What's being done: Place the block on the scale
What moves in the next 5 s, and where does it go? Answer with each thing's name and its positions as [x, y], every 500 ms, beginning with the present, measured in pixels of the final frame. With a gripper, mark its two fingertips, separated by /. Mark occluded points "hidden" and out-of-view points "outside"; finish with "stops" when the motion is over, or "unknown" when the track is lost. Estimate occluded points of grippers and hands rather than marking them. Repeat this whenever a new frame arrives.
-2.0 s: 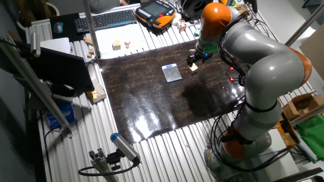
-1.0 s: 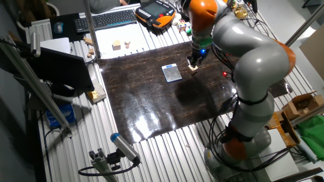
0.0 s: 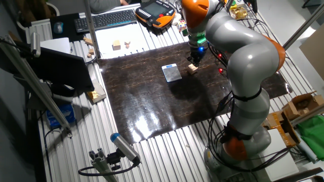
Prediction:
gripper: [196, 65]/[196, 65] [196, 65]/[196, 65] [197, 65]/[197, 65] [197, 65]/[197, 65] [196, 65]/[196, 65] [197, 65]/[197, 65] [195, 65]/[196, 64] [189, 64]/[194, 61] [188, 65]/[194, 62] stops

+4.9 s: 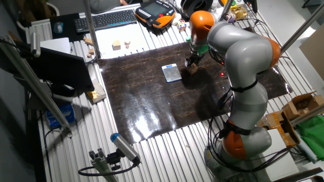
wooden block: [193, 69] [193, 69] [193, 69] [193, 69] [193, 69] [193, 69] [193, 69] [192, 68] [189, 68] [184, 68] [184, 68]
gripper: [188, 67]/[196, 63] [189, 68]/[197, 64] [189, 67]/[197, 62] [189, 67]/[196, 63] [189, 67]/[197, 63] [188, 68]/[196, 63] [189, 69]/[196, 65] [190, 69]/[195, 66] [185, 67]/[191, 65] [178, 68]/[185, 67] [177, 68]/[185, 67]

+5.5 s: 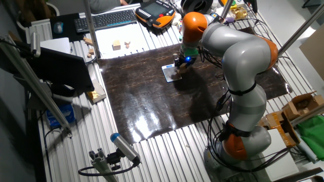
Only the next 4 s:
wooden block: [183, 69] [182, 69] [181, 68] [176, 71] stops
gripper: [178, 68]/[185, 67] [178, 68]/[185, 67] [174, 68]/[181, 67] [170, 71]/[177, 69] [169, 71]/[176, 69] [170, 70]/[177, 68] [174, 68]/[179, 66] [185, 66]/[185, 66] [188, 67]/[188, 67]

